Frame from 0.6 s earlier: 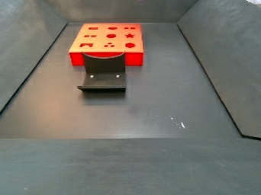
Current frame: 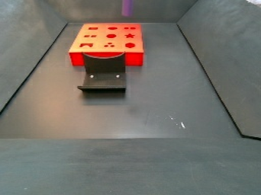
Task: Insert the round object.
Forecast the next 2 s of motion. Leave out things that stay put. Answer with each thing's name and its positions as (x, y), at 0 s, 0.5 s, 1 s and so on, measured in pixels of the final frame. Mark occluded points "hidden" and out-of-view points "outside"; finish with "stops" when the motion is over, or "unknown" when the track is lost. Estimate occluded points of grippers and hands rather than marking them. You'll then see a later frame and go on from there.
purple cylinder peg: (127, 8) (121, 12) (115, 16) (111, 18) (114, 18)

